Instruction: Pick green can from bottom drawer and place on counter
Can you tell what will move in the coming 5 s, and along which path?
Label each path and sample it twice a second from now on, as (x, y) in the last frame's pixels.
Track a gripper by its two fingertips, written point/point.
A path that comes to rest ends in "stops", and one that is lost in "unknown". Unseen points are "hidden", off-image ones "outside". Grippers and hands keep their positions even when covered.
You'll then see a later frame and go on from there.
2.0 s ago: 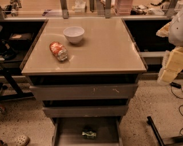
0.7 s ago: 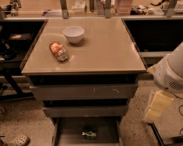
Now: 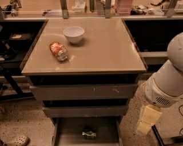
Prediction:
robot gripper: (139, 133)/(142, 85) (127, 144)/(132, 102) (113, 145)/(118, 121) (110, 145)/(115, 118) (109, 145)/(113, 119) (103, 145)/(109, 118) (98, 145)/(104, 118) (96, 145)/(102, 120) (95, 145)/(100, 122) (94, 145)/(97, 125) (92, 145)/(95, 127)

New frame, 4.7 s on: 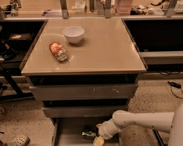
robot gripper: (93, 145)/(96, 126) (92, 145)/(95, 128) (91, 145)/(94, 129) (89, 145)/(94, 129) (88, 145)/(94, 127) (86, 145)/(93, 126) (86, 145)/(92, 126) (86, 145)/(92, 126) (86, 145)/(93, 126) (86, 145)/(93, 126) (86, 144)/(91, 130)

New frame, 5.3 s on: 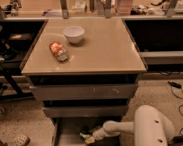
green can: (87, 137) (86, 138) (85, 138) (88, 135) (92, 131) (94, 131) (95, 130) (97, 130) (100, 128) (102, 126) (105, 124)
robot gripper: (85, 142)/(89, 132) (85, 141)/(88, 133) (85, 141)/(88, 133) (88, 138)/(91, 130) (93, 135)/(96, 127) (94, 134)/(97, 126) (95, 133)/(98, 125) (98, 133)/(100, 125) (100, 132)/(103, 123) (103, 130)/(105, 121) (106, 128)/(108, 118)

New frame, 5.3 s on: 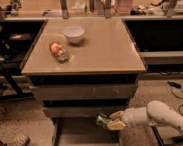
green can: (106, 122) (109, 118) (110, 115) (115, 108) (120, 101) (124, 90) (127, 81) (129, 68) (128, 53) (119, 49) (109, 50)
robot gripper: (107, 127)/(110, 117) (110, 122)/(112, 112) (111, 119)/(113, 109) (116, 113)/(119, 101) (121, 106)/(125, 94) (124, 95)/(128, 83) (128, 85)/(132, 73) (129, 72)/(133, 59) (128, 57)/(131, 44) (119, 51)/(122, 40) (109, 52)/(112, 41)

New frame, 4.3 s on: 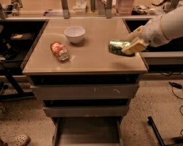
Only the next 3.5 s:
green can: (122, 48) (112, 49) (107, 51) (105, 52) (103, 53) (104, 52) (104, 51) (104, 51)
robot gripper: (122, 51)/(126, 39) (112, 52)/(115, 41) (108, 53)/(110, 42) (106, 54)/(108, 44) (104, 55)/(106, 45) (104, 55)/(106, 44) (105, 59)/(109, 40) (107, 64)/(112, 35)

